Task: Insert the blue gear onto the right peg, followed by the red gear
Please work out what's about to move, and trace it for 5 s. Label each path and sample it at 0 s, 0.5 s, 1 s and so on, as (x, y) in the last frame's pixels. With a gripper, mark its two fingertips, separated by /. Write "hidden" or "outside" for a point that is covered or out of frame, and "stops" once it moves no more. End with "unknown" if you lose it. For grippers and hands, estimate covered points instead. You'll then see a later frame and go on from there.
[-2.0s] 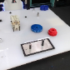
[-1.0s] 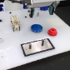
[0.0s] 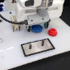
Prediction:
blue gear: (37, 28) (38, 28) (38, 28) (40, 26) (42, 25) (45, 27) (47, 33) (46, 39) (46, 39) (46, 39) (45, 39)
gripper: (24, 33)/(42, 31) (24, 33)/(42, 31) (27, 33)/(39, 31) (29, 29)/(41, 28) (31, 27)/(44, 26) (33, 29)/(48, 28) (34, 37)/(50, 36) (33, 44)/(49, 42) (33, 44)/(49, 42) (32, 43)/(48, 41) (31, 44)/(47, 42)

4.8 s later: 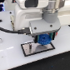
blue gear: (45, 39) (45, 40) (45, 39) (45, 39) (44, 40) (44, 42) (43, 44) (43, 44) stops
gripper: (31, 44)/(47, 42) (31, 44)/(47, 42) (31, 44)/(47, 42) (31, 42)/(47, 41) (30, 45)/(47, 43) (30, 47)/(46, 45) (30, 50)/(45, 48) (31, 50)/(46, 48) (30, 41)/(53, 38) (38, 33)/(60, 30) (44, 30)/(64, 27)

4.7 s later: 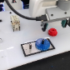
red gear: (53, 32) (53, 32) (53, 32) (53, 32) (55, 32) (58, 29) (60, 25) (56, 25) (50, 30) (47, 35) (46, 38)
gripper: (41, 31)/(62, 28) (45, 30)/(64, 28) (44, 36)/(62, 34) (44, 39)/(61, 37) (47, 38)/(59, 37) (52, 34)/(60, 33) (55, 28)/(64, 27) (49, 27)/(60, 26) (39, 33)/(51, 32) (36, 40)/(48, 39) (33, 44)/(45, 43)

